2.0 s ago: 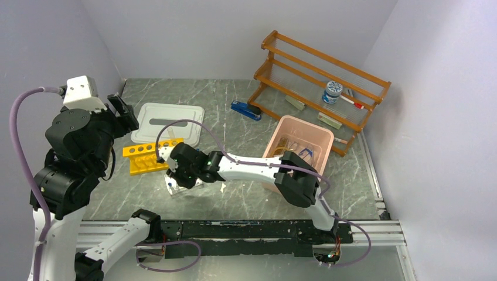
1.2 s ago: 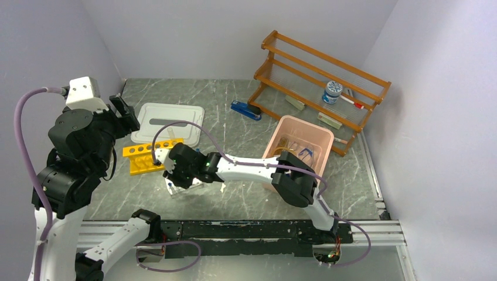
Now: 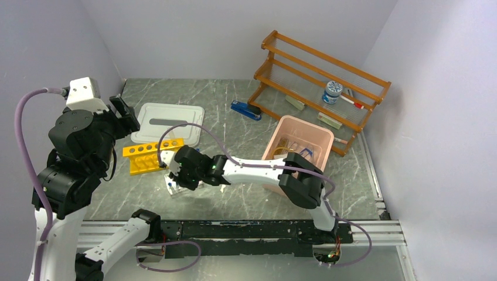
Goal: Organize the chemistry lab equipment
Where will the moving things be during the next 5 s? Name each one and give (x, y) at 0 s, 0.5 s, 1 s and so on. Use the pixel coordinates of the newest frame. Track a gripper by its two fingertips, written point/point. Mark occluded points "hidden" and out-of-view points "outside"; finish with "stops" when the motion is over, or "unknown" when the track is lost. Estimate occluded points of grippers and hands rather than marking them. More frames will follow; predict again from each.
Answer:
blue-capped test tube: (196, 154) (196, 154) (196, 154) hidden hidden hidden hidden (210, 137) stops
robot's left gripper: (107, 112)/(133, 107) (107, 113)/(133, 107) (107, 113)/(132, 108) (109, 113)/(135, 108) (123, 124)/(146, 120) (134, 137)/(155, 134) (142, 139)/(163, 136) (180, 143)/(198, 144) (205, 139)/(212, 140) (212, 138)/(213, 139) (211, 140)/(212, 141)
robot's right gripper: (181, 185)/(182, 183) (177, 183)/(177, 182) (180, 182)/(182, 179) (195, 155)/(206, 150) (192, 151)/(203, 148) (197, 152)/(202, 150) (207, 149)/(209, 149) (206, 127)/(208, 126) (204, 123)/(205, 123) (203, 124)/(205, 124) (208, 129)/(214, 127)

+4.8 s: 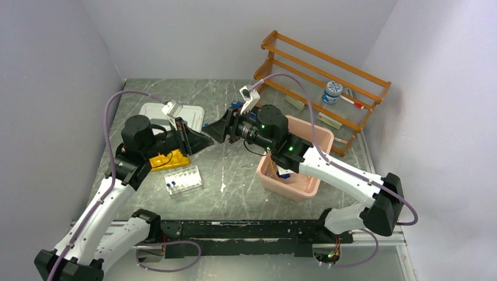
blue-capped test tube: (208, 133) (209, 136) (209, 136) (212, 135) (203, 150) (188, 172) (180, 181) stops
robot's left gripper: (212, 140)/(212, 141) (210, 143)/(211, 144) (210, 145)/(211, 146) (201, 138)/(211, 148) (150, 112)/(168, 113) (146, 116)/(165, 115) (145, 124)/(164, 122) stops
robot's right gripper: (203, 128)/(212, 125) (208, 133)/(213, 130) (206, 134)/(209, 132) (209, 129)/(211, 127) (202, 150)/(204, 148) (186, 171)/(187, 169) (178, 186)/(178, 184) (175, 181)/(176, 179) stops

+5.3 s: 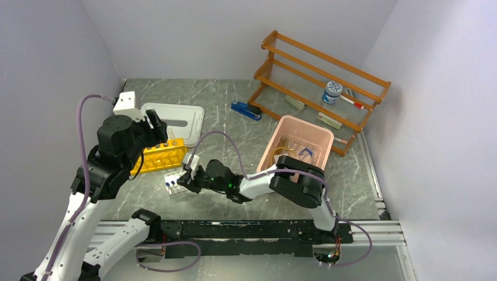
white plastic lid: (168, 124) (168, 124) (168, 124) (168, 124) (168, 124) (169, 124) (181, 128) (195, 133) (207, 137) (206, 138) (204, 141)
robot's left gripper: (147, 125)/(166, 123) (147, 125)/(167, 123) (168, 115)/(189, 116) (206, 110)/(224, 112) (203, 116)/(220, 117) (202, 109)/(216, 110) (209, 113)/(212, 113) (223, 121)/(223, 121) (225, 118)/(236, 119) (225, 121)/(236, 119) (228, 124)/(237, 123)
robot's right gripper: (177, 181)/(178, 179) (176, 185)/(183, 170) (202, 139)/(213, 134) (237, 126)/(245, 126) (240, 136)/(249, 135) (240, 138)/(248, 137) (240, 138)/(248, 138) (242, 141)/(250, 141) (238, 140)/(249, 141) (245, 139)/(256, 140) (247, 139)/(257, 140)

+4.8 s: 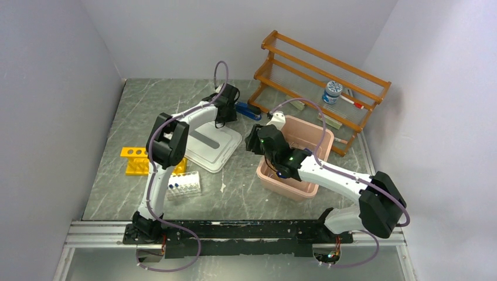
white plastic lid: (204, 140) (204, 141) (205, 141) (207, 132) (207, 125) (205, 125) (204, 126) (207, 127) (211, 131) (216, 136) (219, 139)
robot's left gripper: (225, 122)/(234, 120) (227, 126)/(237, 126) (222, 126)/(235, 125) (227, 126)/(233, 126) (229, 127)/(234, 127) (229, 129)/(232, 129) (225, 134)/(227, 134) (224, 137)/(225, 137) (222, 134)/(222, 134) (207, 130)/(214, 130) (202, 128)/(209, 128)
robot's right gripper: (247, 138)/(257, 140) (247, 140)/(258, 141) (248, 141)/(258, 142) (248, 140)/(259, 141) (248, 140)/(258, 142) (248, 140)/(258, 142) (247, 141)/(257, 143) (240, 143)/(251, 144) (225, 152)/(236, 155) (228, 142)/(238, 144) (238, 140)/(245, 140)

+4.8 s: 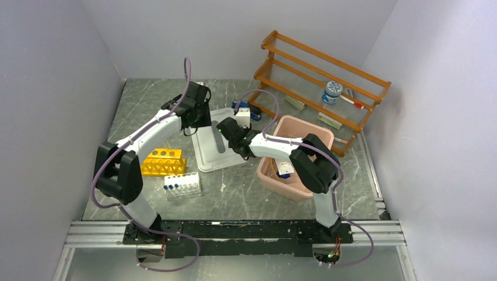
white plastic lid: (219, 139) (219, 139) (220, 139) (219, 138) (219, 138) (219, 138) (221, 137) (221, 136) (222, 133) (224, 128) (226, 125)
robot's left gripper: (203, 124)/(210, 124) (201, 134)/(210, 133) (201, 136)/(210, 135) (204, 142)/(214, 140) (202, 144)/(215, 141) (202, 146)/(216, 142) (198, 157)/(214, 150) (199, 168)/(215, 159) (206, 159)/(218, 149) (210, 146)/(215, 141) (218, 141)/(221, 139)
robot's right gripper: (236, 140)/(244, 140) (238, 138)/(242, 137) (240, 138)/(246, 137) (239, 137)/(242, 136) (240, 136)/(243, 136) (240, 133)/(242, 132) (244, 131)/(246, 130) (243, 131)/(246, 130) (245, 131)/(247, 130) (244, 136)/(245, 135) (242, 136)/(242, 136)

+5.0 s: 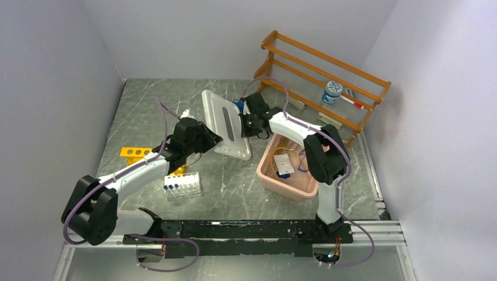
white plastic lid: (226, 125) (226, 113) (254, 122) (283, 131) (292, 150) (291, 155) (289, 156) (289, 157) (289, 157) (292, 156) (294, 156)
robot's left gripper: (219, 140)/(221, 138) (218, 127)/(221, 126) (227, 114)/(229, 114) (260, 141)/(262, 140) (270, 158)/(271, 157) (268, 161)/(272, 157) (261, 161)/(273, 161) (254, 163)/(269, 165) (258, 162)/(264, 163) (260, 162)/(264, 163) (263, 161)/(267, 162)
robot's right gripper: (242, 136)/(242, 136) (240, 120)/(248, 119) (260, 107)/(274, 106) (295, 115)/(312, 119) (299, 127)/(317, 131) (301, 131)/(317, 136) (310, 132)/(326, 138) (317, 139)/(331, 145) (321, 142)/(331, 146) (322, 138)/(333, 144) (328, 142)/(333, 144)

